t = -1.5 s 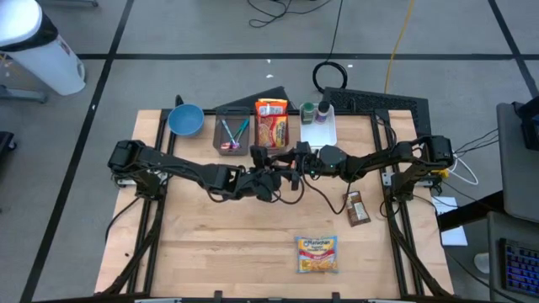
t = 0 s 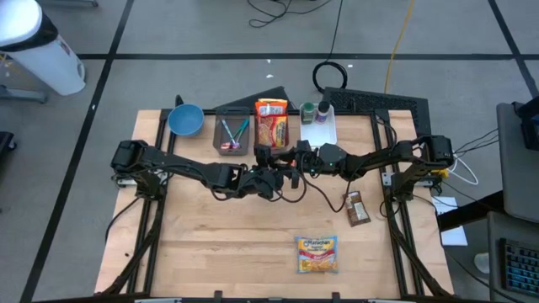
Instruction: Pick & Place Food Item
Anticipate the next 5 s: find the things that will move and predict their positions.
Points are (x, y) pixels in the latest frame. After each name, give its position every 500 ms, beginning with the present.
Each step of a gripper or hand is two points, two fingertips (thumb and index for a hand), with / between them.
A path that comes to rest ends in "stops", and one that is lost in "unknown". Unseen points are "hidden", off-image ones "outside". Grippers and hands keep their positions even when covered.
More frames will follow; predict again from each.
small spice jar: (280, 163) (280, 163) (280, 163) (280, 163) (280, 163) (280, 163) (280, 163) (283, 156) (298, 145) (309, 133) (313, 125)
robot's left gripper: (281, 156)/(281, 166) (280, 155)/(281, 165) (282, 154)/(282, 164) (282, 155)/(283, 165) (282, 157)/(283, 167) (282, 157)/(283, 167) (282, 156)/(283, 173) (263, 167)/(266, 185) (246, 164)/(250, 180) (247, 168)/(249, 183) (243, 166)/(242, 180)
robot's right gripper: (270, 165)/(272, 158) (270, 165)/(271, 159) (270, 168)/(272, 159) (270, 166)/(272, 158) (270, 167)/(271, 159) (270, 166)/(271, 159) (270, 166)/(271, 158) (272, 162)/(273, 154) (289, 147)/(291, 139) (308, 137)/(312, 130) (312, 125)/(316, 117)

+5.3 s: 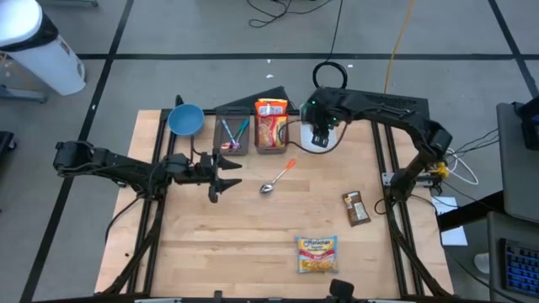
human hand: outside (344, 301)/(345, 292) (341, 300)/(341, 290) (337, 300)/(336, 288) (334, 300)/(333, 288) (333, 300)/(332, 288) (333, 300)/(331, 287) (332, 299)/(331, 287) (330, 299)/(328, 284) (330, 299)/(327, 282) (329, 299)/(327, 279)
robot's right gripper: (315, 132)/(318, 123) (315, 136)/(317, 128) (311, 134)/(311, 125) (310, 133)/(310, 124) (307, 135)/(307, 126) (310, 139)/(309, 131) (309, 140)/(308, 132) (309, 141)/(308, 133) (308, 140)/(307, 133) (307, 141)/(304, 128) (307, 136)/(305, 123)

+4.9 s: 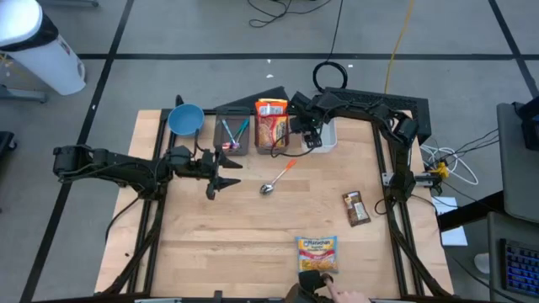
robot's left gripper: (243, 168)/(241, 181) (243, 168)/(241, 181) (243, 166)/(242, 179) (243, 164)/(242, 177) (243, 162)/(242, 173) (243, 162)/(242, 171) (243, 183)/(240, 196) (239, 183)/(239, 196) (248, 175)/(248, 189) (251, 175)/(249, 189) (253, 177)/(249, 189)
robot's right gripper: (307, 138)/(305, 125) (311, 136)/(310, 123) (291, 142)/(294, 128) (297, 175)/(296, 159) (309, 193)/(305, 180) (306, 206)/(305, 192) (309, 219)/(308, 204) (316, 197)/(318, 183) (318, 182)/(322, 168) (310, 174)/(314, 161) (305, 171)/(310, 158)

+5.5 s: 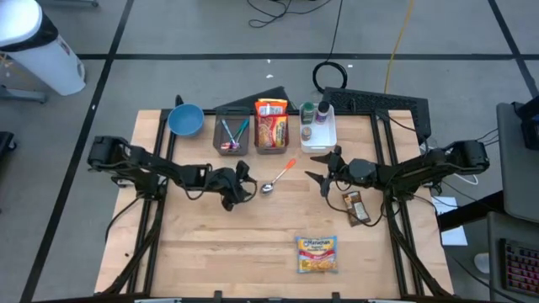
orange-handled spoon: (278, 176) (278, 176) (278, 176) (278, 176) (278, 175) (280, 173) (281, 182) (269, 184) stops
robot's left gripper: (257, 183)/(252, 194) (266, 184)/(260, 195) (268, 186)/(262, 196) (267, 186)/(262, 195) (266, 189)/(265, 191) (269, 187)/(269, 187) (271, 190)/(270, 191) (262, 186)/(262, 186) (263, 186)/(263, 187) (265, 185)/(265, 186) (266, 181)/(265, 182)
robot's right gripper: (305, 171)/(309, 159) (305, 171)/(309, 159) (305, 171)/(309, 158) (305, 171)/(309, 158) (305, 171)/(309, 158) (304, 172)/(309, 159) (298, 184)/(300, 169) (279, 187)/(279, 172) (275, 187)/(275, 174) (275, 179)/(275, 176) (275, 178)/(275, 178)

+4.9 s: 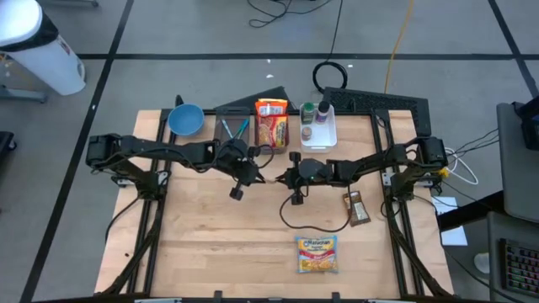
robot's left gripper: (266, 182)/(265, 183) (270, 173)/(267, 184) (257, 159)/(252, 173) (252, 159)/(246, 174) (261, 160)/(257, 174) (263, 165)/(258, 180) (268, 165)/(264, 180) (268, 166)/(264, 181) (268, 167)/(265, 177) (267, 171)/(266, 174) (267, 174)/(266, 175)
robot's right gripper: (275, 178)/(275, 178) (274, 176)/(274, 176) (275, 173)/(275, 173) (278, 175)/(278, 175) (267, 176)/(267, 176) (265, 177)/(265, 177) (265, 177)/(265, 177) (265, 177)/(265, 177) (262, 181)/(262, 181) stops

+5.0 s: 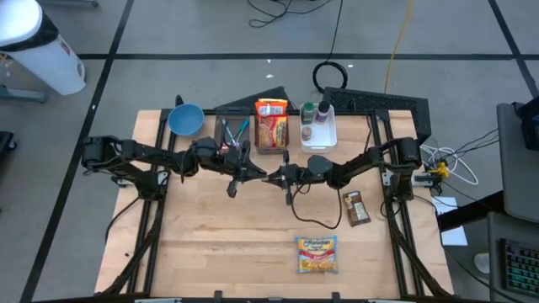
orange-handled spoon: (266, 176) (265, 176) (266, 175) (261, 170) (245, 153) (233, 134) (227, 126) hidden hidden hidden hidden
robot's left gripper: (267, 174)/(266, 175) (266, 177)/(265, 178) (266, 177)/(265, 178) (263, 173)/(263, 174) (249, 156)/(248, 157) (239, 141)/(240, 142) (240, 129)/(240, 130) (243, 132)/(243, 133) (245, 137)/(245, 138) (247, 142)/(247, 143) (246, 140)/(247, 146)
robot's right gripper: (262, 181)/(262, 181) (262, 184)/(261, 178) (261, 182)/(262, 168) (264, 182)/(265, 167) (286, 169)/(291, 155) (296, 168)/(301, 155) stops

